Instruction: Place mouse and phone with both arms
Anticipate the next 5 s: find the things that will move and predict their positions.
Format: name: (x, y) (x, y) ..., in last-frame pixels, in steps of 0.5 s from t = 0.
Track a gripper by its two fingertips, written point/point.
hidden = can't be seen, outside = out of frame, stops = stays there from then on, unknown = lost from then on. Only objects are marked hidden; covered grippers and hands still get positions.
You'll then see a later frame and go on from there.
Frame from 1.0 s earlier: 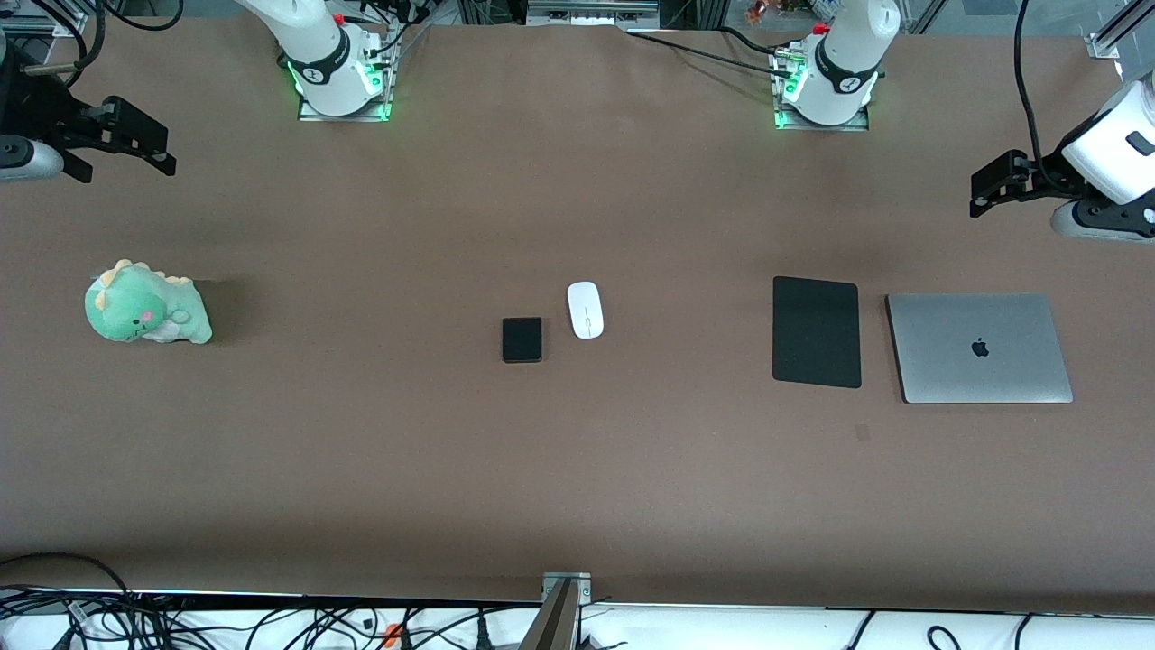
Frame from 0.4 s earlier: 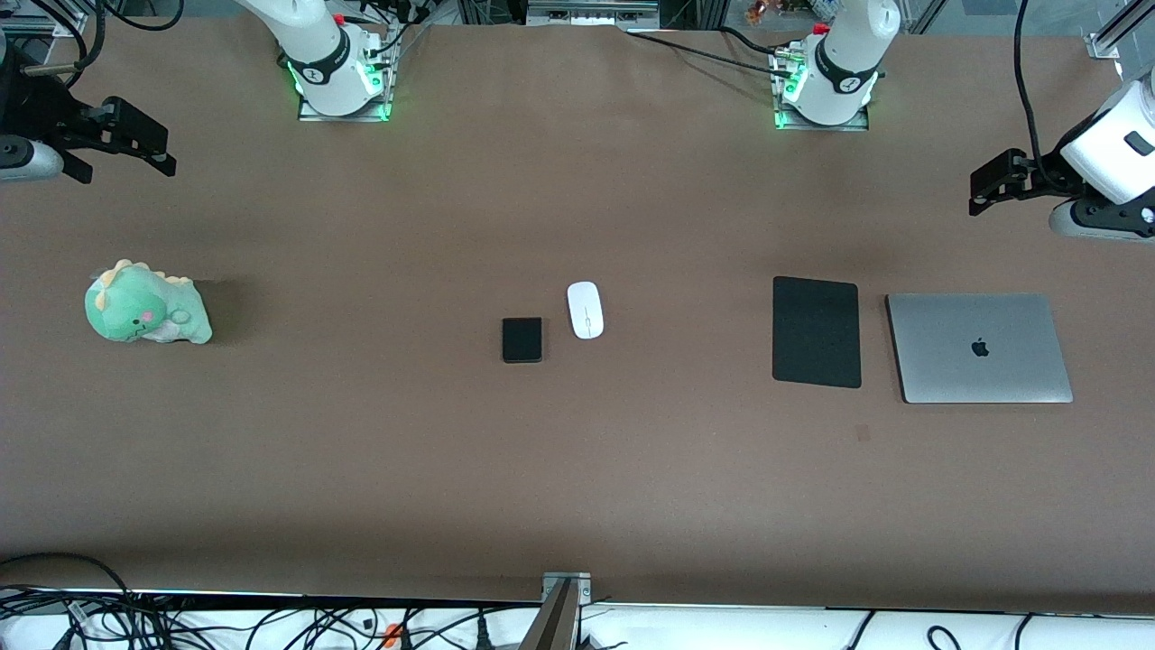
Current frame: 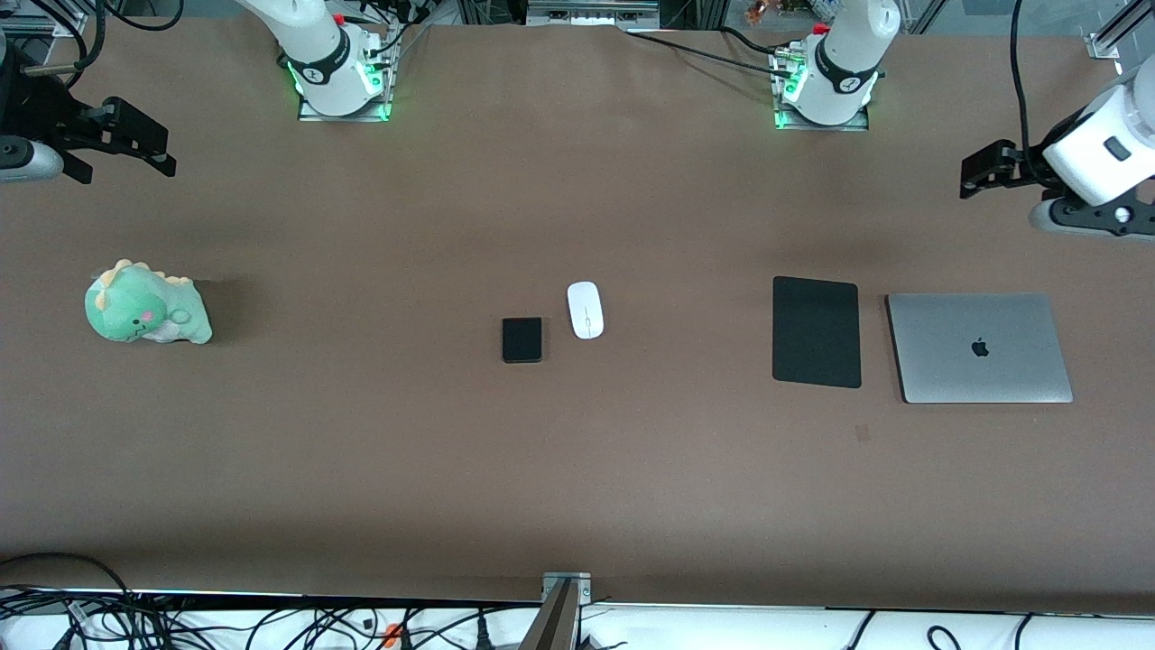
white computer mouse: (585, 309) (585, 309) (585, 309) hidden hidden hidden (585, 309) (595, 321) (678, 351) (814, 351) (839, 338)
robot's left gripper: (965, 191)/(1040, 199) (855, 243)/(914, 255) (693, 318)/(746, 321) (568, 312)/(616, 311) (566, 317)/(612, 319) (562, 313)/(607, 312) (562, 315)/(607, 312) (569, 321)/(598, 319) (672, 366)/(704, 358) (800, 362)/(835, 362) (814, 340)/(844, 346)
robot's right gripper: (94, 177)/(171, 171) (91, 177)/(168, 171) (99, 187)/(175, 180) (104, 192)/(179, 184) (101, 191)/(177, 184) (122, 194)/(197, 184) (143, 202)/(217, 190) (150, 203)/(223, 191) (206, 236)/(275, 222) (368, 312)/(426, 306) (473, 345)/(523, 342)

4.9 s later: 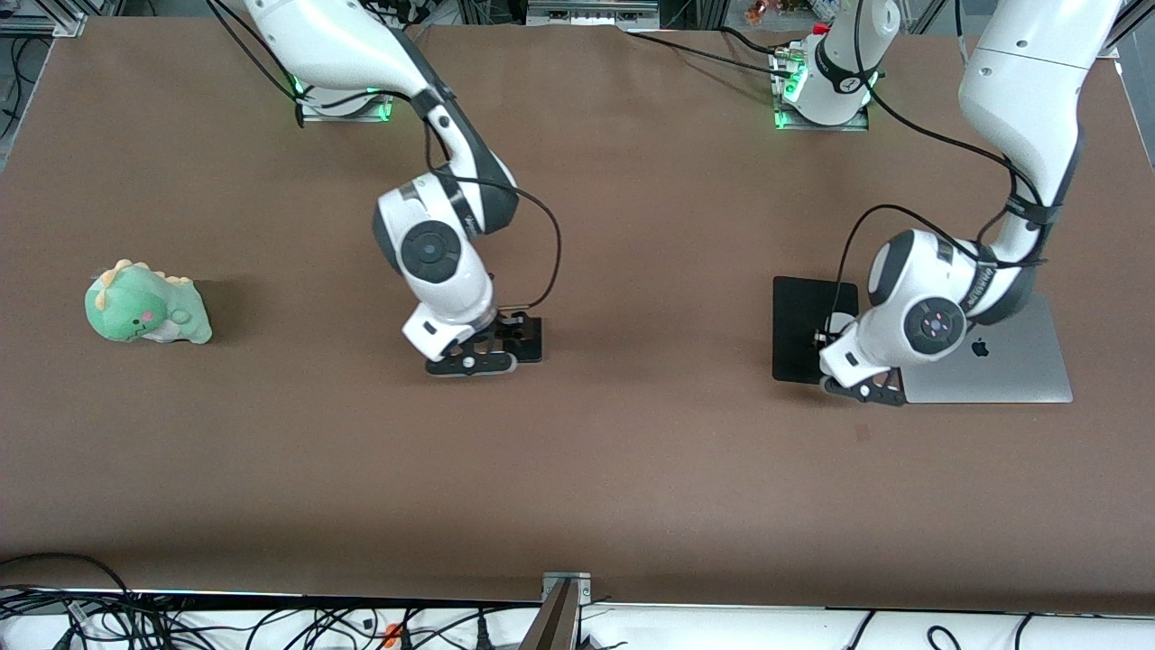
small black phone: (522, 339) (522, 339) (522, 339) (522, 339) (522, 339) (513, 343) (447, 367) (325, 381) (322, 385) stops
robot's left gripper: (820, 347)/(850, 353) (812, 331)/(841, 337) (812, 330)/(841, 336) (809, 333)/(856, 342) (860, 310)/(919, 320) (920, 244)/(993, 254) (948, 210)/(1020, 221) (963, 217)/(1037, 226) (989, 232)/(1066, 238) stops
robot's right gripper: (463, 343)/(514, 341) (489, 349)/(536, 345) (493, 348)/(540, 343) (494, 346)/(540, 344) (498, 343)/(544, 342) (504, 346)/(542, 345) (422, 369)/(464, 367) (300, 383)/(342, 383) (293, 390)/(332, 391) (288, 391)/(335, 393) (265, 391)/(317, 392)

